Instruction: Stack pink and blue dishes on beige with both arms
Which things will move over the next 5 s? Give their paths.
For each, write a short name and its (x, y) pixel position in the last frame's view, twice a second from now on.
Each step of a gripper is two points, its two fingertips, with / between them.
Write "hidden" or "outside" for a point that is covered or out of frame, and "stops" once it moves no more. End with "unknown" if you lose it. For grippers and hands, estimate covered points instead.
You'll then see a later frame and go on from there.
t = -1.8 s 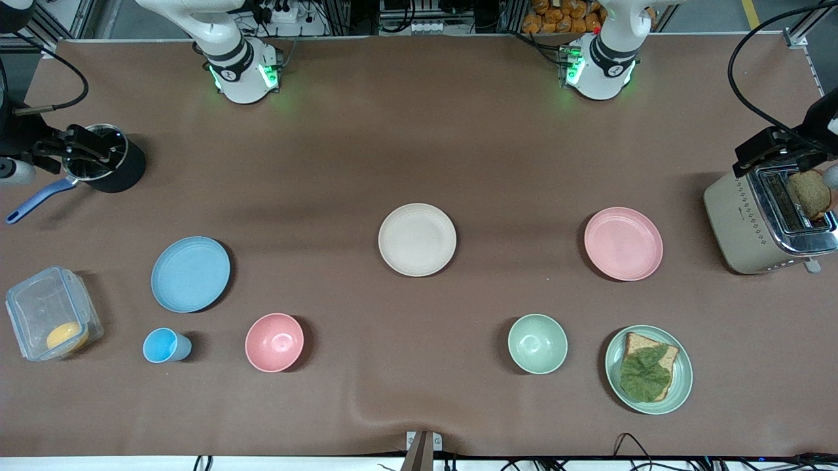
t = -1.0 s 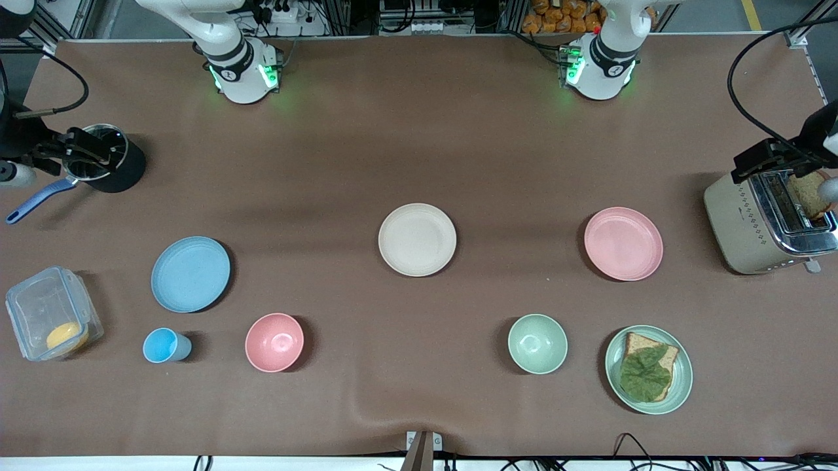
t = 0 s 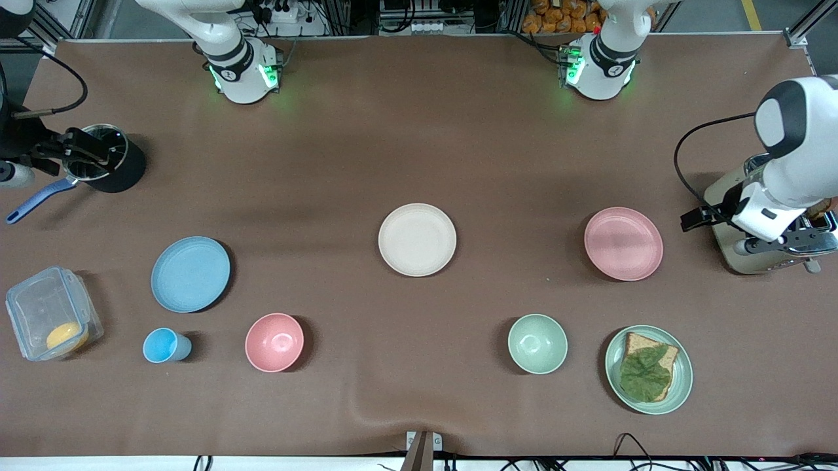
pink plate: (623, 243) (623, 243) (623, 243) (623, 243) (604, 243) (556, 241) (509, 240) (451, 236) (427, 230) (420, 231) (414, 234)
robot's left gripper: (686, 228)/(726, 221) (661, 234)/(697, 227) (652, 242)/(684, 235) (646, 242)/(670, 237) (656, 241)/(659, 240) (660, 249)/(662, 249) (577, 237)/(579, 237) (487, 223)/(489, 222) (461, 218)/(463, 218) (450, 218)/(451, 218) (449, 224)/(451, 223)

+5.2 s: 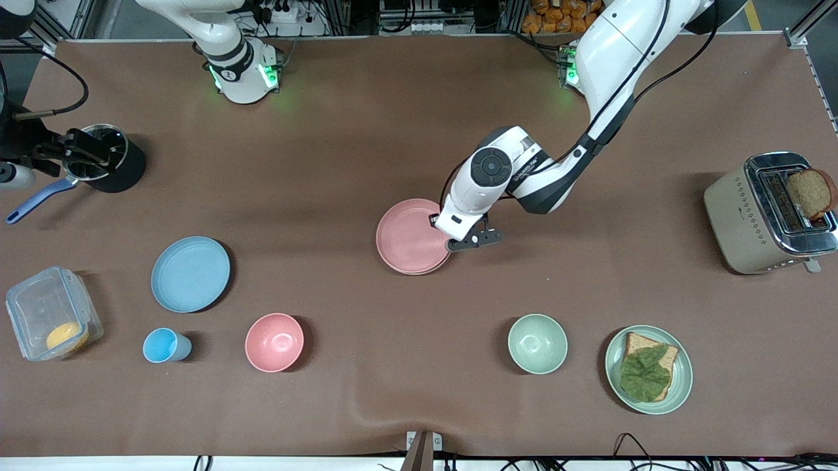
robot's left gripper: (445, 227)/(452, 226) (478, 269)/(510, 259) (615, 262)/(661, 249) (657, 230)/(708, 216) (698, 203)/(753, 192) (727, 189)/(784, 182) (729, 183)/(785, 177) (718, 165)/(774, 161) (711, 160)/(768, 157) stops
robot's right gripper: (61, 172)/(112, 169) (61, 173)/(112, 170) (61, 173)/(113, 170) (61, 174)/(113, 171) (61, 174)/(113, 171) (61, 174)/(113, 171) (61, 174)/(113, 171) (53, 175)/(105, 174) (58, 177)/(108, 177) (27, 141)/(79, 142) (33, 128)/(86, 132)

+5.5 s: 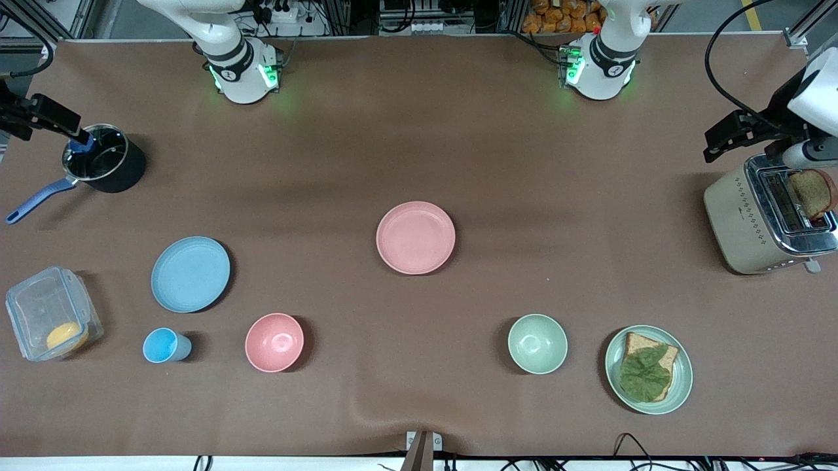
blue plate: (191, 273) (191, 273) (191, 273) (191, 273) (191, 273) (191, 273) (191, 273) (193, 274) (201, 272) (212, 266) (267, 264)
robot's left gripper: (708, 159)/(764, 155) (707, 161)/(762, 158) (708, 162)/(763, 159) (707, 164)/(761, 161) (706, 165)/(761, 161) (703, 167)/(757, 164) (702, 169)/(755, 165) (695, 177)/(747, 174) (693, 179)/(745, 176) stops
robot's right gripper: (33, 135)/(86, 139) (33, 138)/(86, 141) (33, 137)/(86, 141) (32, 137)/(85, 141) (50, 166)/(99, 170) (104, 241)/(143, 247) (129, 266)/(161, 270) (158, 268)/(169, 269) (157, 269)/(158, 269) (163, 260)/(164, 260) (216, 259)/(218, 259)

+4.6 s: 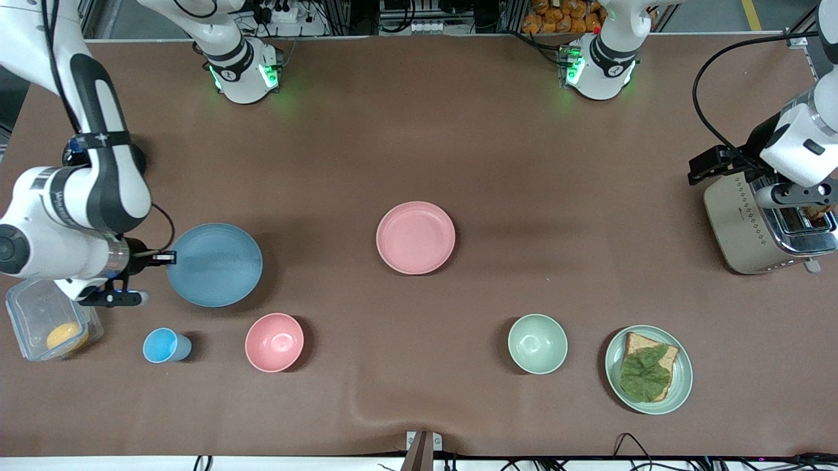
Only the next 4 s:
blue plate: (215, 264) (281, 264) (361, 247) (402, 239) (416, 239) stops
robot's left gripper: (692, 181)/(743, 178) (691, 185)/(742, 182) (690, 185)/(741, 182) (689, 186)/(740, 183) (688, 187)/(739, 184) (687, 188)/(737, 185) (686, 188)/(736, 185) (697, 184)/(749, 181) (718, 164)/(775, 160)
robot's right gripper: (172, 259)/(174, 259) (232, 257)/(234, 257) (323, 234)/(325, 235) (369, 227)/(371, 228) (379, 227)/(381, 227) (374, 223)/(381, 225) (298, 235)/(331, 241) (190, 243)/(227, 244) (137, 213)/(181, 208)

